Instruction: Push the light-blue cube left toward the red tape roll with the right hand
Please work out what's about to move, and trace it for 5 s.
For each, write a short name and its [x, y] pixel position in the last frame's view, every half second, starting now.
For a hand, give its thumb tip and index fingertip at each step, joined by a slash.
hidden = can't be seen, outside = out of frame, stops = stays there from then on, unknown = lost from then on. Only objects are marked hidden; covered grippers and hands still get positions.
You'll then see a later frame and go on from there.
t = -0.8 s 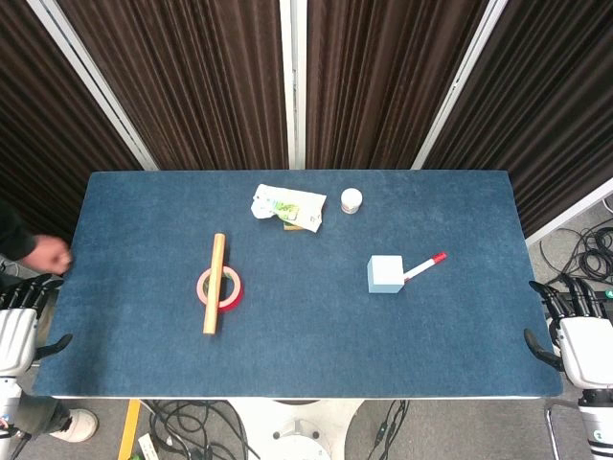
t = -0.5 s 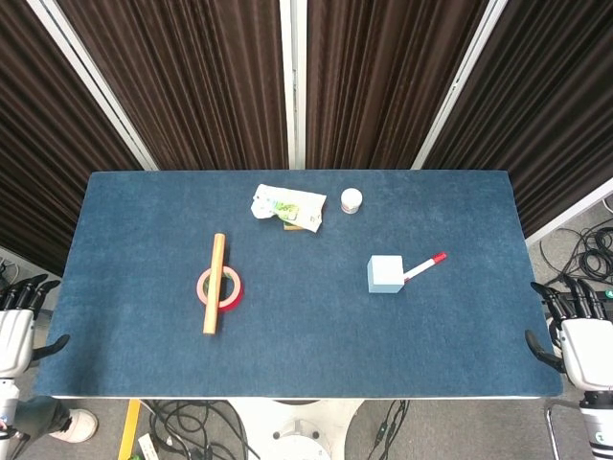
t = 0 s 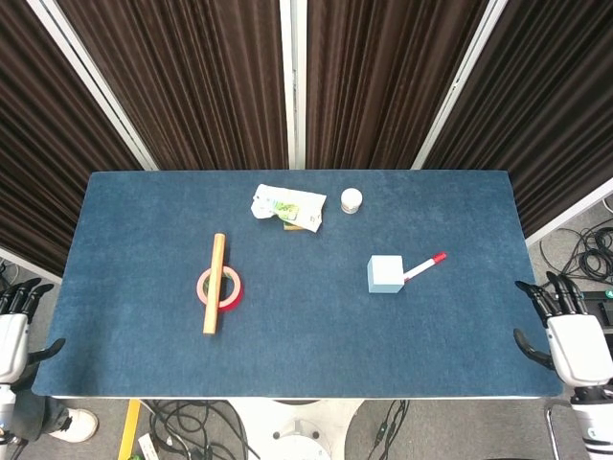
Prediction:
light-blue cube: [385, 274] [385, 274] [385, 274] [385, 274] [385, 274] [385, 274] [384, 274] [354, 278] [318, 284] [307, 287] [285, 291]
white marker with red cap: [422, 268] [422, 268] [422, 268] [422, 268] [422, 271] [423, 269] [425, 268] [395, 269] [363, 274] [352, 277] [328, 279]
left robot hand: [64, 340]/[54, 286] [63, 342]/[52, 287] [60, 344]/[49, 289] [57, 346]/[45, 292] [56, 347]/[43, 293] [56, 348]/[43, 293] [58, 345]/[46, 291] [58, 345]/[46, 291] [56, 348]/[43, 293] stops
right robot hand: [515, 330]/[515, 282] [464, 297]/[451, 261] [437, 279]/[426, 252] [430, 273]/[423, 255] [430, 274]/[424, 260] [430, 272]/[425, 260] [433, 271]/[428, 260] [403, 272]/[398, 261] [372, 276]/[366, 266] [363, 279]/[357, 269] [338, 280]/[331, 270]

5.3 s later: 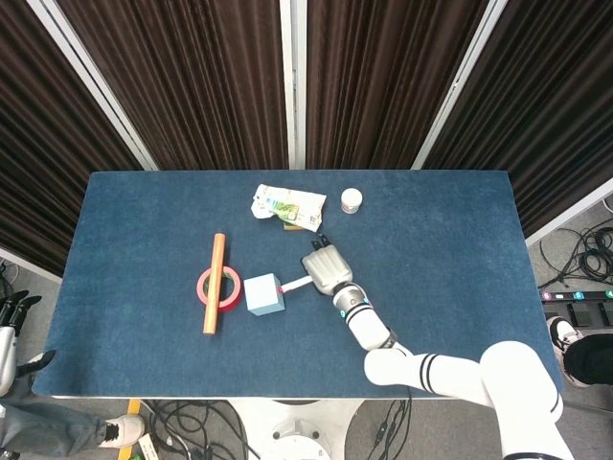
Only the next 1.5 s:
white marker with red cap: [306, 280] [328, 277] [394, 274] [394, 277]
left robot hand: [55, 352]/[41, 297] [57, 348]/[44, 294] [65, 344]/[53, 290] [64, 344]/[53, 289]
right robot hand: [314, 280]/[306, 270] [338, 276]/[330, 266] [408, 276]/[399, 259] [424, 288]/[409, 245]

